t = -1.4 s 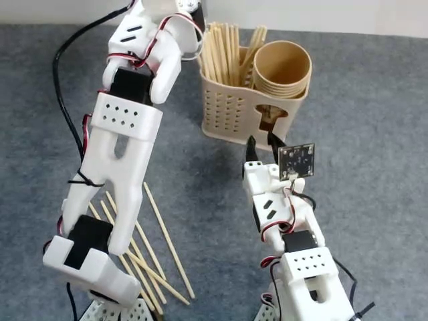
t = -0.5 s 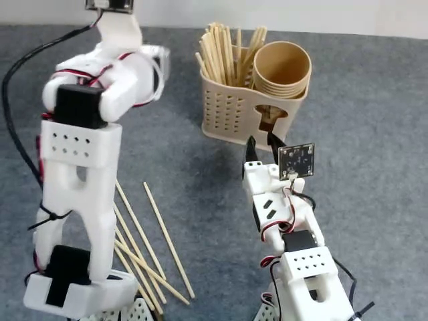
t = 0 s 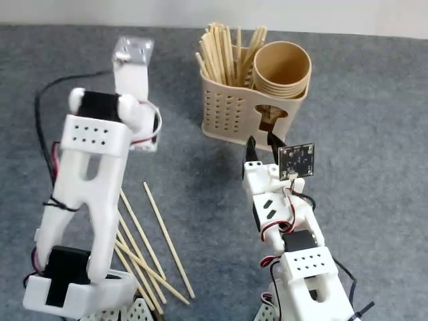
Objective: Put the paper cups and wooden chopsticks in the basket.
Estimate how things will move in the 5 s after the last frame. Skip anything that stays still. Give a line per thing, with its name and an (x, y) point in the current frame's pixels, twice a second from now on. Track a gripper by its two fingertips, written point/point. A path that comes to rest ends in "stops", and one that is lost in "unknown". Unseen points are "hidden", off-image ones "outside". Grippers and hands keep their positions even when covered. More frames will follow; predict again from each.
wooden chopstick: (169, 240) (161, 231) (153, 221) (148, 212) (154, 201) (154, 120) (156, 44) (199, 29) (214, 60) (215, 72) (215, 74)
left gripper: (126, 148)/(148, 148) (132, 166)/(149, 166) (139, 183)/(150, 183) (144, 191)/(151, 192) (147, 164)/(153, 164) (137, 68)/(144, 67) (128, 0)/(139, 0) (175, 0)/(184, 0) (185, 0)/(198, 0) (158, 26)/(177, 23) (131, 74)/(154, 68)

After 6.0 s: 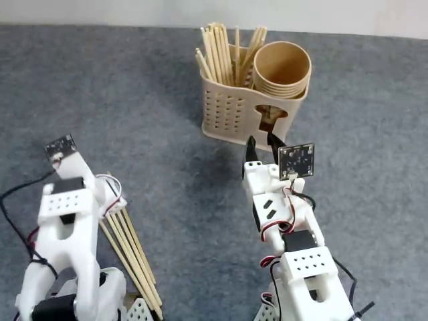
wooden chopstick: (132, 230) (138, 227) (142, 206) (138, 143) (127, 123) (115, 102) (113, 98) stops
wooden chopstick: (134, 248) (144, 245) (148, 223) (148, 165) (162, 110) (176, 56) (188, 24) (200, 53) (213, 75) stops
wooden chopstick: (131, 257) (145, 253) (153, 235) (152, 175) (180, 182) (207, 189) (213, 190) stops
wooden chopstick: (134, 263) (146, 262) (146, 239) (150, 236) stops
left gripper: (99, 221)/(122, 210) (124, 215)/(134, 212) (124, 193)/(134, 189) (123, 130)/(131, 126) (129, 71)/(137, 69) (134, 12)/(142, 11) (145, 0)/(153, 0) (161, 0)/(170, 0) (161, 10)/(187, 9) (92, 29)/(112, 38) (94, 96)/(116, 86)

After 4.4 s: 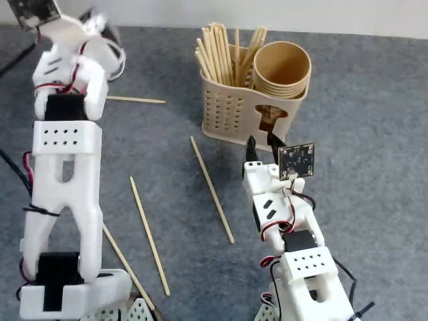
wooden chopstick: (113, 98) (113, 98) (113, 101) (112, 108) (112, 117) (112, 117) (111, 127) (108, 151) (108, 154) (108, 154) (109, 149)
left gripper: (92, 13)/(112, 27) (92, 94)/(114, 84) (100, 104)/(120, 95) (103, 115)/(123, 110) (98, 117)/(119, 114) (99, 113)/(121, 110) (107, 130)/(127, 129) (112, 151)/(129, 154) (98, 144)/(118, 144) (100, 156)/(119, 150) (105, 155)/(120, 150)

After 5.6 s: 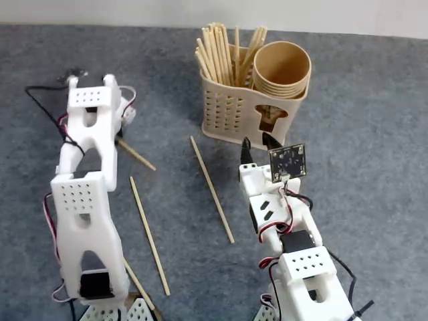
wooden chopstick: (114, 136) (125, 79) (151, 31) (198, 16) (230, 24) (240, 41) (217, 51) (222, 58) (223, 63) (235, 58) (234, 45)
left gripper: (112, 140)/(118, 137) (124, 85)/(130, 82) (150, 37)/(157, 33) (194, 14)/(201, 11) (225, 19)/(233, 18) (237, 36)/(244, 36) (213, 40)/(221, 40) (218, 42)/(226, 43) (220, 55)/(227, 55) (232, 57)/(240, 57) (229, 39)/(237, 38)

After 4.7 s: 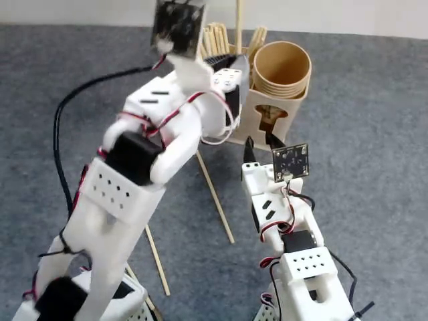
wooden chopstick: (239, 51) (230, 41) (225, 46) (224, 62) (224, 70) stops
left gripper: (235, 56)/(243, 56) (224, 27)/(233, 27) (221, 42)/(232, 43) (206, 52)/(218, 53) (155, 102)/(170, 100) (120, 164)/(137, 160) (118, 184)/(135, 180) (121, 183)/(136, 180) (124, 184)/(137, 181) (128, 183)/(141, 181) (134, 183)/(146, 182)

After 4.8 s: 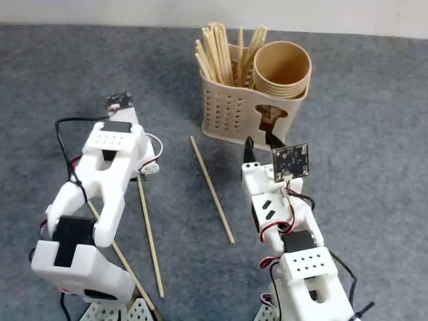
wooden chopstick: (150, 237) (150, 237) (159, 217) (155, 138) (155, 54) (175, 61) (196, 69) (212, 75) (213, 77) (213, 79) (214, 80)
left gripper: (132, 181)/(146, 180) (136, 187)/(145, 185) (135, 170)/(142, 167) (127, 102)/(133, 98) (112, 8)/(118, 6) (137, 5)/(147, 4) (163, 2)/(176, 2) (176, 14)/(192, 13) (142, 83)/(157, 78) (107, 152)/(123, 143) (79, 207)/(96, 195)
right gripper: (249, 137)/(267, 132) (249, 137)/(267, 132) (249, 137)/(267, 132) (249, 137)/(267, 132) (249, 137)/(267, 132) (249, 137)/(267, 132) (249, 137)/(267, 132) (247, 140)/(264, 136) (235, 157)/(252, 152) (223, 174)/(239, 168) (214, 188)/(229, 181)

